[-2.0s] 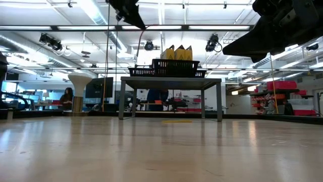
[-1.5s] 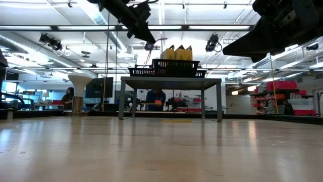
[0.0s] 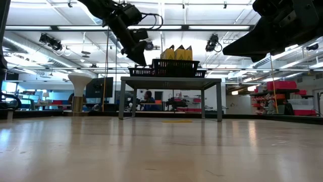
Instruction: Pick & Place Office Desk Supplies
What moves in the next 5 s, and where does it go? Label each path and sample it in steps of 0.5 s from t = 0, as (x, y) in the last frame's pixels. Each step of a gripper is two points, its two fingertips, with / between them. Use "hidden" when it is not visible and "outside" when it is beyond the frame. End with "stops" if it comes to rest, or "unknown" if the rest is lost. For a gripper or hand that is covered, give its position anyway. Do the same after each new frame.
coiled blue cable: hidden hidden hidden hidden hidden hidden hidden hidden (236, 44) (228, 104) (225, 120)
robot's left gripper: (144, 65)/(147, 65) (142, 61)/(146, 59) (144, 52)/(144, 52) (132, 52)/(132, 51) stops
robot's right gripper: (223, 51)/(223, 52) (223, 51)/(223, 51) (223, 51)/(223, 51) (226, 44)/(226, 44) (308, 75)/(302, 77) outside outside outside (249, 36)/(249, 37) outside (222, 72)/(223, 73)

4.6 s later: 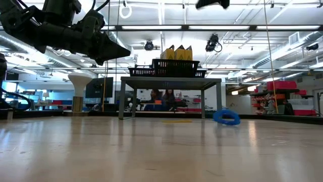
coiled blue cable: (227, 117) (225, 121) (218, 102) (207, 68) (201, 58) hidden hidden hidden hidden hidden hidden
robot's left gripper: (130, 53)/(130, 53) (130, 53)/(130, 53) (130, 53)/(130, 53) (130, 53)/(130, 53) (130, 53)/(130, 53) (130, 53)/(130, 53) (130, 53)/(130, 53) (130, 53)/(130, 53) (123, 47)/(123, 47) outside outside
robot's right gripper: (195, 5)/(195, 5) (226, 89)/(228, 91) (224, 128)/(227, 127) (216, 85)/(216, 85) (201, 43)/(202, 43) (194, 69)/(195, 69) (193, 54)/(198, 55) (203, 42)/(203, 42) (228, 50)/(228, 51) (234, 48)/(234, 49) (236, 54)/(236, 54)

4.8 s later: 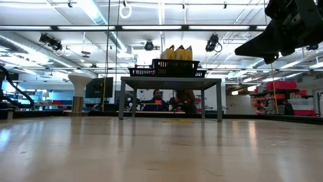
yellow and green crayon box: hidden hidden hidden hidden hidden hidden (146, 93) (157, 96) (167, 99) (178, 103) (190, 110)
robot's left gripper: outside outside outside outside outside (111, 58)/(111, 58) (149, 62)/(148, 62) (155, 68)/(155, 68) (168, 73)/(166, 74) (183, 68)/(174, 73) (187, 53)/(174, 61)

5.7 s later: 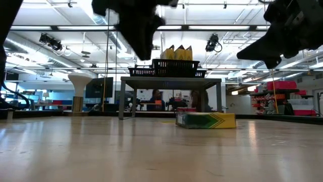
yellow and green crayon box: (206, 120) (206, 120) (197, 121) (179, 95) (172, 68) (172, 59) (170, 54) (159, 49) (141, 45) (124, 40) (119, 41)
robot's left gripper: (148, 58)/(143, 58) (148, 84)/(148, 84) (121, 77)/(121, 77) (109, 80)/(108, 79) (131, 71)/(128, 55) (151, 70)/(153, 55) (150, 72)/(151, 56) (150, 63)/(150, 56) (146, 57)/(145, 53) (114, 54)/(111, 51) (109, 55)/(106, 52)
robot's right gripper: (237, 54)/(237, 55) (229, 95)/(231, 100) (210, 115)/(216, 119) (195, 101)/(196, 102) (178, 43)/(179, 43) (179, 37)/(179, 37) (180, 34)/(180, 34) (175, 28)/(175, 28) outside/(185, 13) outside/(159, 14) (128, 17)/(139, 33)

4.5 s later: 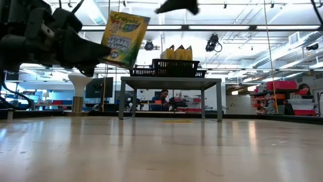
yellow and green crayon box: (124, 40) (119, 41) (119, 39) (122, 39) (133, 32) (144, 30) (155, 42) (160, 44) (160, 48) stops
robot's left gripper: (114, 54)/(111, 51) (109, 55)/(106, 52) (112, 55)/(109, 51) (113, 54)/(110, 50) (118, 44)/(115, 40) (116, 50)/(116, 43) (116, 58)/(116, 51) (116, 59)/(115, 53) (116, 60)/(115, 54) (122, 50)/(124, 48) (145, 53)/(145, 53)
robot's right gripper: outside/(159, 14) (128, 17)/(139, 33) (126, 13)/(136, 30) (126, 15)/(136, 33) (125, 17)/(130, 25) (146, 28)/(150, 31) (156, 35)/(160, 38) (160, 39)/(164, 41) (158, 42)/(165, 45) (156, 41)/(165, 45) (155, 40)/(162, 43)

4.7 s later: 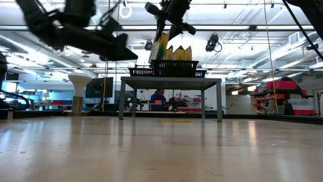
yellow and green crayon box: (158, 49) (158, 47) (158, 46) (159, 49) (160, 54) (160, 60) (160, 61) stops
robot's left gripper: (137, 57)/(137, 57) (147, 54)/(147, 54) (154, 59)/(154, 59) (154, 59)/(154, 59) (152, 56)/(152, 56) (144, 46)/(144, 46) (133, 54)/(133, 54) (131, 47)/(131, 47) (121, 50)/(120, 49) (117, 53)/(117, 52) (117, 54)/(116, 54)
robot's right gripper: (156, 41)/(163, 44) (155, 40)/(162, 43) (153, 38)/(160, 42) (153, 33)/(162, 38) (160, 26)/(167, 30) (167, 46)/(168, 46) (163, 52)/(163, 52) (163, 51)/(163, 51) (168, 51)/(169, 51) (181, 103)/(190, 106) (179, 115)/(193, 118)

